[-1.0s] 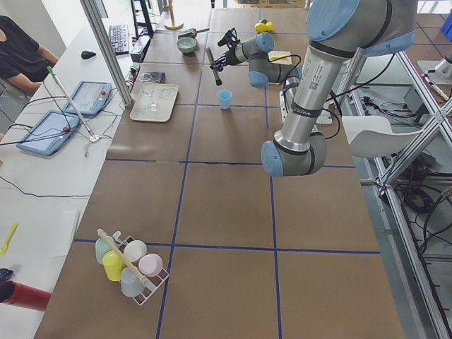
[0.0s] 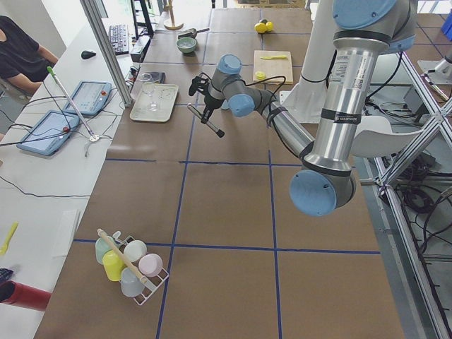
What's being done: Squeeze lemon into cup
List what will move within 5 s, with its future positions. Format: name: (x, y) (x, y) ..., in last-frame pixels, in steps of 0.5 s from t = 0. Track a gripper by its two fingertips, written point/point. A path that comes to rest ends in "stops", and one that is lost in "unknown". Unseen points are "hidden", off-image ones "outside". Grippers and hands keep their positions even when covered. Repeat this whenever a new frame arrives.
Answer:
metal muddler with black tip: (206, 120) (214, 141) (221, 160) (224, 171) (223, 175) (222, 179) (222, 179) (222, 179) (222, 179) hidden hidden
robot's left gripper: (203, 124)/(205, 119) (213, 146)/(214, 142) (219, 166)/(219, 162) (223, 176)/(224, 171) (222, 179)/(222, 174) (219, 181)/(220, 171) (208, 174)/(210, 159) (177, 168)/(184, 150) (170, 205)/(182, 184) (190, 246)/(201, 222) (188, 245)/(196, 220)
robot's right gripper: (214, 10)/(214, 4) (214, 10)/(214, 4) (214, 9)/(214, 4) (213, 9)/(213, 4) (213, 9)/(213, 4) (213, 9)/(213, 4) (213, 9)/(212, 3) (213, 9)/(213, 3) (217, 7)/(217, 2) (222, 3)/outside (225, 4)/outside

